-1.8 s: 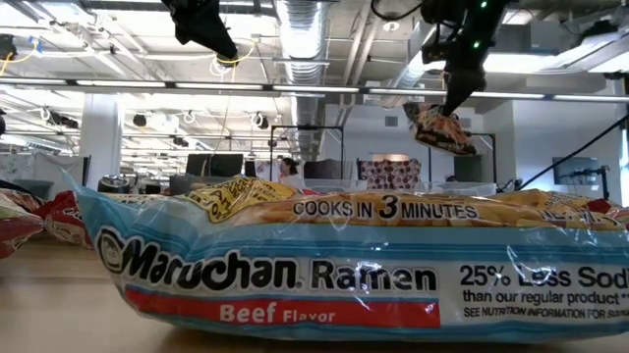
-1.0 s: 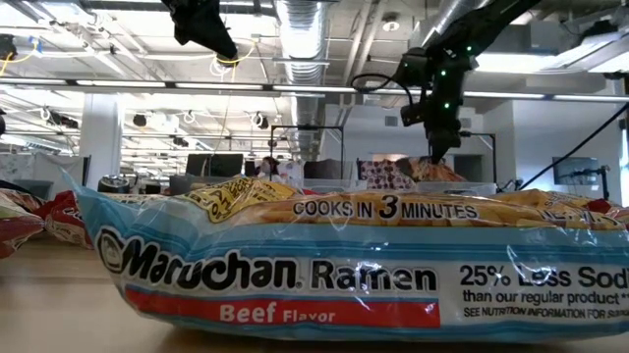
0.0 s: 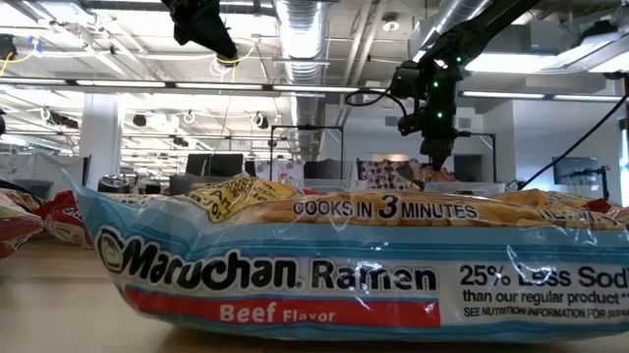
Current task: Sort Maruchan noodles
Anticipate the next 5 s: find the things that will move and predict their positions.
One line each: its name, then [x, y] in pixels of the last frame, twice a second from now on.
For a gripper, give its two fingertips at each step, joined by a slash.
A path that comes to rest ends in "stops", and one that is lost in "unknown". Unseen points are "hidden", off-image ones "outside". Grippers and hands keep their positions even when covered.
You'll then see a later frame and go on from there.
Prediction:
robot's left gripper: [234, 55]/[235, 53] [234, 55]/[235, 53] [234, 55]/[235, 53] [228, 60]/[230, 58] [218, 68]/[223, 64] [220, 64]/[224, 51] [215, 53]/[215, 29] [199, 89]/[196, 63] [171, 121]/[160, 97] [159, 159]/[134, 142] [159, 203]/[133, 197]
robot's right gripper: [437, 170]/[437, 170] [439, 173]/[440, 169] [444, 176]/[446, 169] [443, 170]/[445, 163] [432, 126]/[437, 121] [429, 96]/[434, 93] [424, 91]/[429, 89] [423, 90]/[427, 87] [429, 93]/[434, 91] stops

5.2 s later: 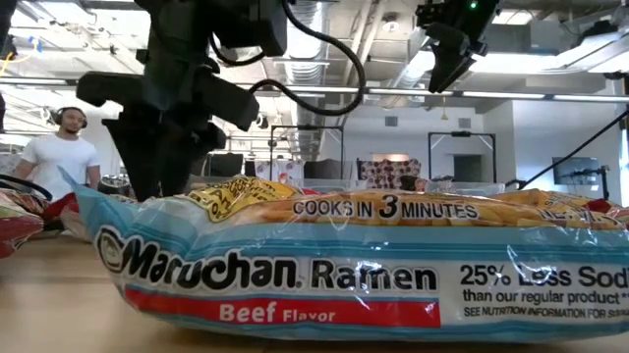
red and yellow ramen packet: [112, 219] [118, 217] [122, 212] [175, 152] [221, 100] [239, 80] [263, 67] [288, 56] [305, 38] [312, 26] [311, 25]
robot's left gripper: [173, 205]/[150, 206] [162, 223]/[142, 225] [156, 221]/[154, 222] [196, 162]/[196, 162] [229, 88]/[229, 88] [240, 69]/[240, 69] [260, 86]/[260, 86] [288, 54]/[288, 54] [302, 26]/[302, 26] [306, 12]/[306, 12] [305, 8]/[305, 8]
robot's right gripper: [430, 92]/[438, 92] [430, 92]/[438, 92] [429, 92]/[438, 92] [429, 92]/[438, 92] [420, 86]/[428, 91] [395, 57]/[401, 71] [388, 27]/[393, 47] [379, 8]/[384, 34] outside/[369, 17] outside outside/[334, 13]

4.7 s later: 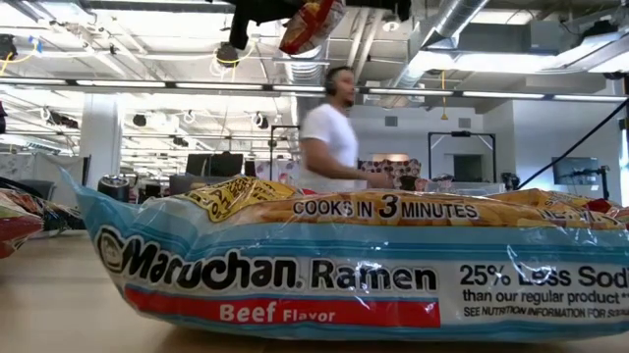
red and yellow ramen packet: [313, 24] [310, 27] [308, 30] [314, 36] [333, 55] [345, 73] [353, 92] [342, 117] [332, 142] [335, 152] [338, 162]
robot's left gripper: [306, 8]/[306, 8] [305, 9]/[305, 9] [304, 13]/[305, 11] [303, 22]/[308, 13] [281, 16]/[286, 5] [272, 40]/[277, 32] [270, 46]/[274, 37] [263, 58]/[268, 50] [259, 65]/[264, 57] stops
robot's right gripper: outside/[347, 1] [320, 10]/[327, 26] [322, 15]/[322, 16] [324, 21]/[325, 22] [341, 36]/[342, 37] [356, 61]/[357, 62] [355, 71]/[356, 71] [337, 97]/[338, 97] [334, 129]/[334, 129] [336, 152]/[335, 151] [339, 158]/[338, 157]

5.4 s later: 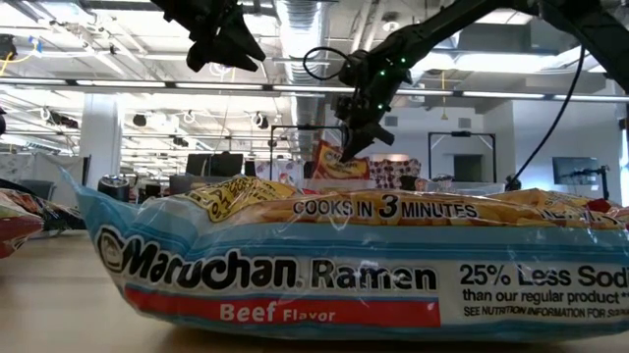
red and yellow ramen packet: [340, 170] [341, 170] [344, 172] [345, 172] [347, 172] [349, 176] [348, 180] [348, 180] [348, 180] [349, 183] [348, 186]
robot's right gripper: [341, 160]/[341, 159] [343, 162]/[342, 161] [343, 161]/[341, 160] [347, 162]/[345, 160] [352, 164]/[351, 163] [354, 164]/[354, 164] [353, 154]/[353, 153] [335, 143]/[335, 144] [314, 165]/[314, 164] [318, 174]/[319, 172] [321, 180]/[322, 179]

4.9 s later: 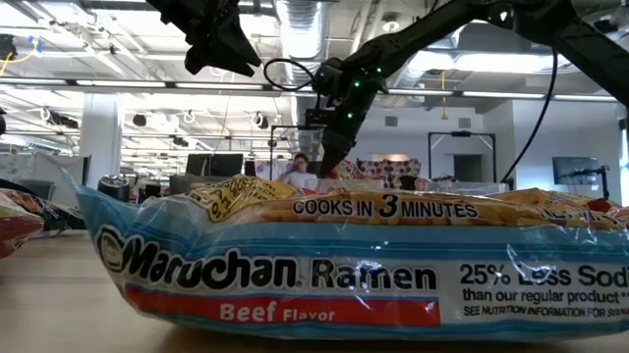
robot's left gripper: [254, 72]/[259, 64] [251, 75]/[257, 67] [250, 77]/[255, 69] [248, 79]/[252, 71] [247, 80]/[250, 72] [239, 81]/[242, 70] [221, 93]/[223, 81] [217, 96]/[219, 84] [212, 99]/[215, 88] stops
robot's right gripper: [321, 175]/[322, 173] [320, 189]/[321, 187] [324, 161]/[325, 160] [369, 157]/[369, 160] [390, 104]/[388, 109] [435, 41]/[430, 50] [462, 65]/[455, 74] [417, 102]/[412, 108] [373, 149]/[369, 151] [342, 118]/[338, 121] [332, 99]/[327, 101]

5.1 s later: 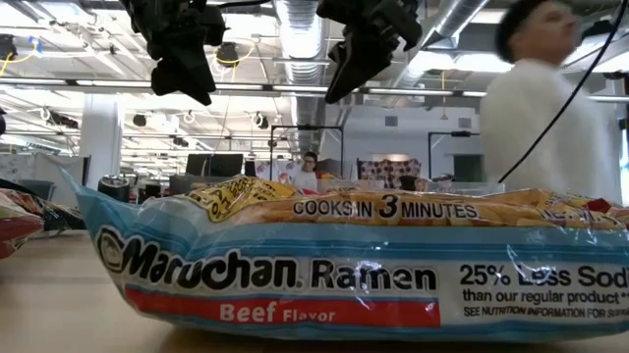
black and orange noodle packet: hidden hidden hidden hidden hidden hidden hidden hidden [426, 136] [445, 158] [446, 178]
robot's right gripper: [332, 99]/[327, 101] [342, 131]/[330, 136] [343, 188]/[330, 187] [334, 214]/[325, 211] [329, 211]/[328, 211] [335, 206]/[335, 206] [346, 163]/[346, 163] [368, 118]/[368, 118] [424, 119]/[424, 119] [438, 145]/[438, 145] [439, 172]/[439, 172]

